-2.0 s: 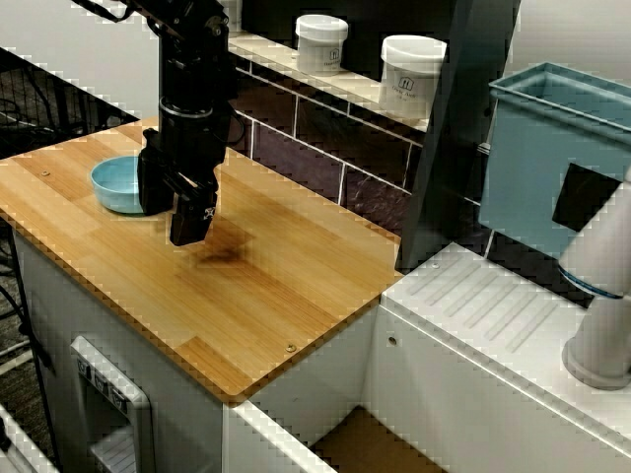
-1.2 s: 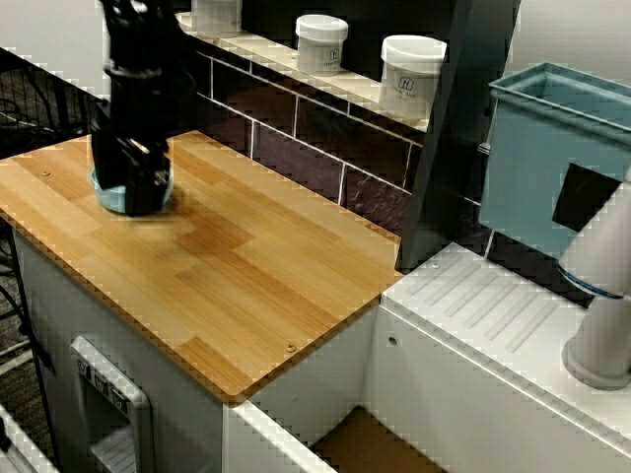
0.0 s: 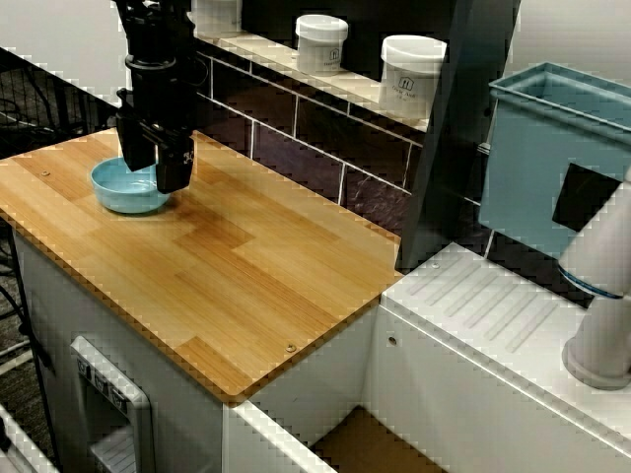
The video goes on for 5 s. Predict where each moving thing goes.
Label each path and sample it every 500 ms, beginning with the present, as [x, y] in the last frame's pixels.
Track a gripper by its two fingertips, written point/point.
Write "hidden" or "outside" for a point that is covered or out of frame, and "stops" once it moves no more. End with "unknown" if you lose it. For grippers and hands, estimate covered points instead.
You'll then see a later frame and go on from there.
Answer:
light blue bowl: [131, 184] [131, 184] [140, 186] [171, 199] [205, 215] [238, 230] [262, 248] [270, 256] stops
black robot gripper: [142, 168]/[170, 191] [146, 180]/[175, 209] [156, 194]/[187, 228] [187, 208]/[222, 245] [224, 223]/[263, 260] [257, 240]/[298, 278] [278, 260]/[321, 304] [280, 264]/[322, 306] [259, 236]/[303, 259] [226, 207]/[265, 226] [215, 202]/[253, 221]

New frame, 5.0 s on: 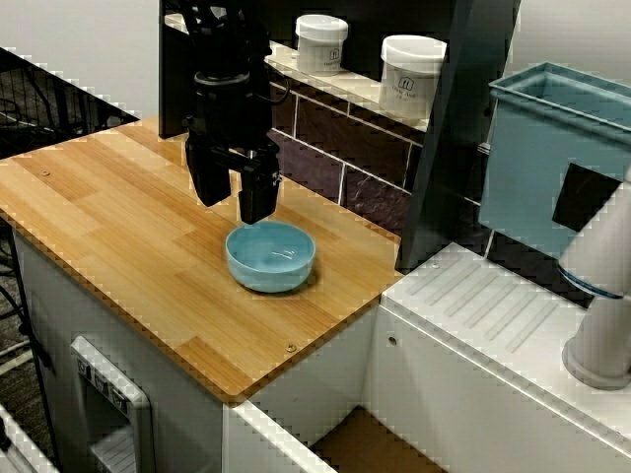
light blue bowl: [270, 256] [270, 256] [260, 251] [236, 237] [211, 224] [191, 213] [191, 213] [191, 213] [191, 213] [185, 211] [169, 198]
black robot gripper: [215, 202]/[253, 221] [219, 227]/[258, 247] [206, 226]/[243, 246] [171, 206]/[206, 224] [136, 186]/[168, 203] [109, 171]/[139, 185] [114, 172]/[144, 186] [137, 174]/[168, 189] [157, 198]/[191, 214] [135, 200]/[168, 216] [120, 187]/[151, 204]

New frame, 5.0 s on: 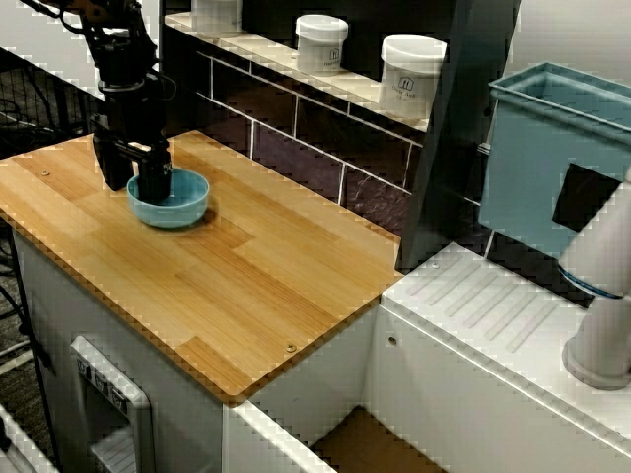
light blue bowl: [169, 198] [154, 178] [135, 173] [120, 167] stops
black robot gripper: [120, 187]/[151, 204] [111, 173]/[140, 187] [92, 161]/[120, 175] [73, 149]/[102, 163] [73, 145]/[101, 158] [76, 142]/[103, 155] [85, 139]/[112, 152] [102, 139]/[127, 151] [108, 144]/[119, 148] [111, 152]/[118, 154] [113, 165]/[120, 168]

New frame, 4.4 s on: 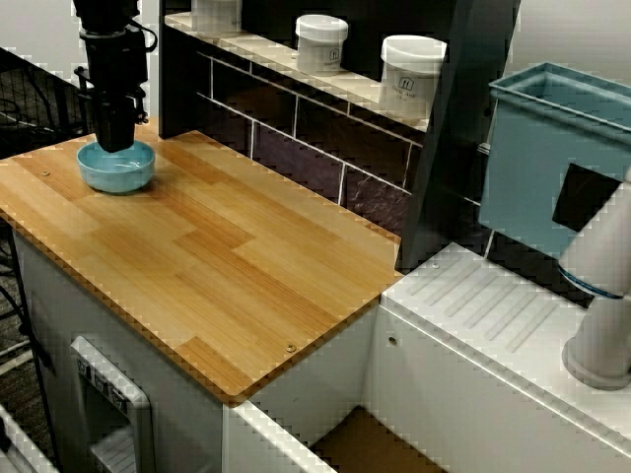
light blue bowl: [116, 166] [119, 168] [121, 171] [139, 181] [168, 195] [195, 210] [218, 230] [242, 249] [247, 258] stops
black robot gripper: [110, 150]/[117, 152] [112, 163]/[120, 165] [115, 175]/[122, 178] [133, 189]/[141, 192] [161, 203]/[170, 206] [189, 219]/[198, 222] [213, 240]/[223, 243] [238, 261]/[247, 265] [243, 269]/[252, 273] [238, 269]/[248, 272] [232, 262]/[242, 265]

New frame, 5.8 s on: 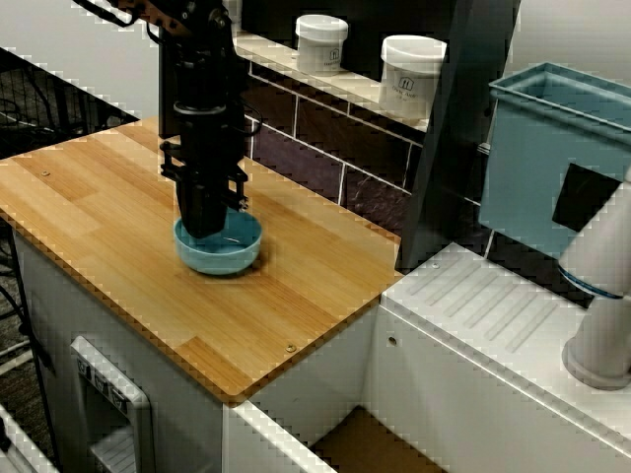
light blue bowl: [218, 241] [188, 226] [175, 219] [161, 212] [157, 210] [142, 204] [123, 193] [124, 180] [126, 175] [142, 174] [162, 172]
black robot gripper: [196, 235]/[206, 237] [166, 213]/[175, 216] [155, 215]/[164, 218] [144, 217]/[153, 220] [140, 217]/[148, 220] [124, 211]/[133, 214] [110, 201]/[119, 204] [111, 186]/[120, 189] [115, 181]/[124, 184] [133, 179]/[141, 182] [153, 177]/[162, 180]

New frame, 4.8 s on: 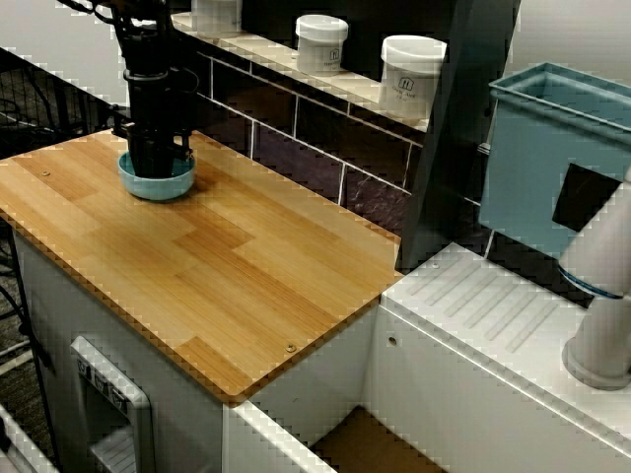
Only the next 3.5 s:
light blue bowl: [157, 173] [167, 172] [153, 180] [125, 191] [105, 201] [107, 210] [150, 227] [171, 239]
black robot gripper: [148, 178]/[157, 181] [157, 177]/[166, 180] [139, 185]/[148, 188] [108, 198]/[117, 201] [87, 209]/[97, 212] [92, 218]/[102, 221] [136, 236]/[146, 238] [158, 250]/[168, 254]

